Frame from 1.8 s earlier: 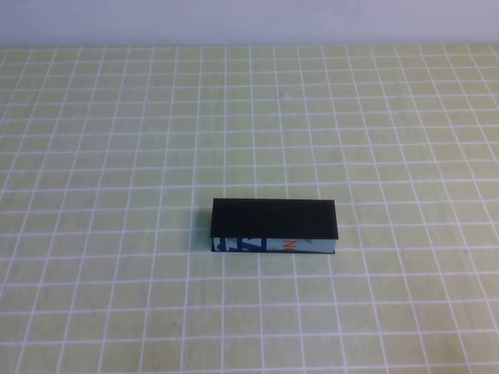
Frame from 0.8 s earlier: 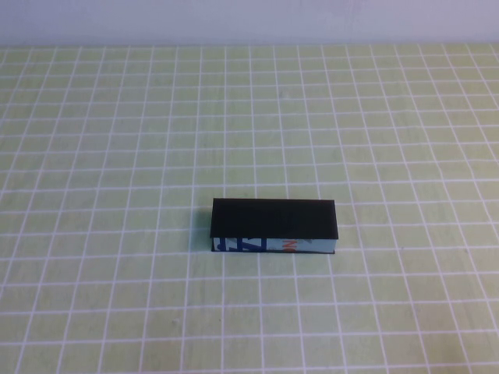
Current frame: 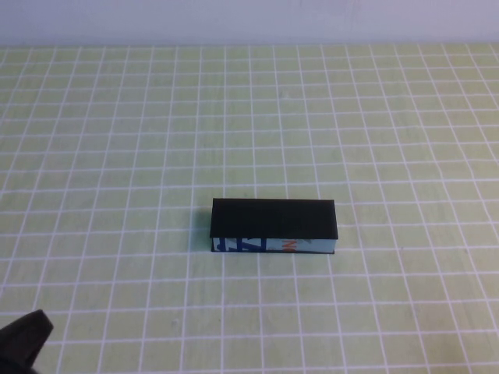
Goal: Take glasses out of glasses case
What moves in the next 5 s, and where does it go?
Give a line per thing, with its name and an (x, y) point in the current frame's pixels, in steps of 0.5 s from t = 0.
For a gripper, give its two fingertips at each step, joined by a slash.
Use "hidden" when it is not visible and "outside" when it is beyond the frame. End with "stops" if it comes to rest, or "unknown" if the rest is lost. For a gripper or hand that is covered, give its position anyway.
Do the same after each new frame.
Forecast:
robot's left gripper: (39, 324)/(39, 324) (97, 227)/(97, 227) (202, 171)/(202, 171) (226, 177)/(226, 177) (226, 189)/(226, 189) (225, 192)/(225, 192) (225, 193)/(225, 193) stops
robot's right gripper: outside outside outside outside outside outside (427, 232)/(427, 232) (288, 269)/(288, 269) (262, 262)/(268, 235) (266, 247)/(271, 222) (272, 251)/(276, 227)

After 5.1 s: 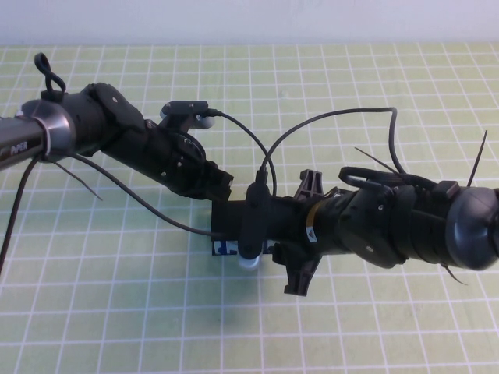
black glasses case with printed side: (274, 228) (274, 228) (272, 227) (273, 226) (274, 228) (274, 229) (273, 229) (274, 225) (275, 222) (276, 218) (278, 210)
robot's left gripper: (226, 197)/(226, 197) (227, 197)/(227, 197) (226, 195)/(226, 195) (204, 128)/(204, 128) (221, 223)/(221, 223) (225, 213)/(225, 213) (224, 219)/(224, 219) (225, 221)/(225, 221) stops
robot's right gripper: (273, 248)/(276, 225) (268, 247)/(271, 225) (270, 232)/(270, 228) (270, 212)/(271, 210) (271, 209)/(271, 208) (270, 210)/(271, 208) (266, 200)/(272, 193) (275, 244)/(275, 244) (278, 181)/(278, 181) (285, 189)/(285, 189) (288, 169)/(288, 169)

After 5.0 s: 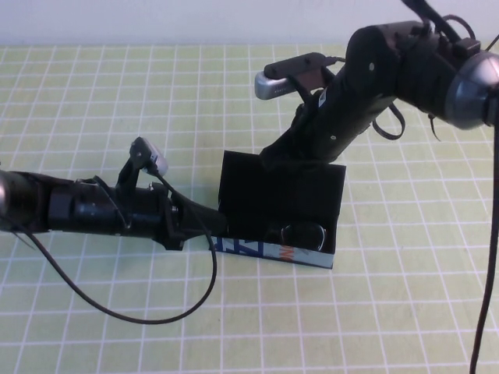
black-framed glasses: (278, 234) (278, 234) (278, 234) (278, 234) (278, 233) (280, 228) (281, 229) (281, 230) (284, 225) (295, 194) (399, 173)
robot's left gripper: (225, 223)/(225, 223) (209, 198)/(209, 198) (190, 191)/(190, 191) (190, 191)/(190, 191) (190, 191)/(190, 191) (190, 191)/(190, 191) (190, 193)/(190, 193) (190, 193)/(190, 193) (190, 193)/(190, 193) (191, 191)/(191, 191) (185, 151)/(185, 151)
robot's right gripper: (288, 169)/(288, 169) (262, 230)/(264, 225) (268, 239)/(270, 229) (269, 236)/(274, 208) (272, 230)/(276, 202) (274, 231)/(279, 204) (276, 240)/(280, 214) (276, 241)/(279, 217) (277, 241)/(279, 226) (273, 197)/(275, 192) (377, 154)/(383, 151)

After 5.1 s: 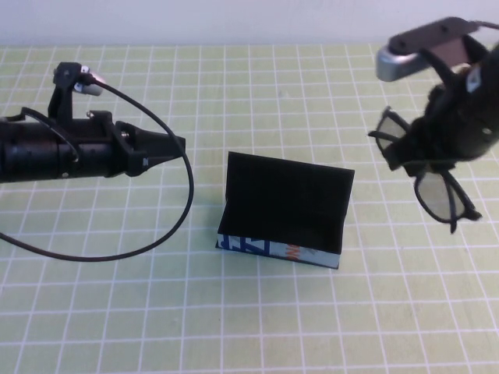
black-framed glasses: (424, 169) (415, 255) (414, 262) (413, 268) stops
robot's left gripper: (183, 146)/(183, 146) (175, 154)/(175, 154) (169, 160)/(169, 160) (153, 147)/(153, 147) (108, 110)/(108, 110) (8, 226)/(8, 226) outside outside stops
robot's right gripper: (411, 166)/(417, 164) (404, 249)/(409, 250) (394, 263)/(411, 263) (408, 226)/(436, 225) outside outside outside outside outside outside outside

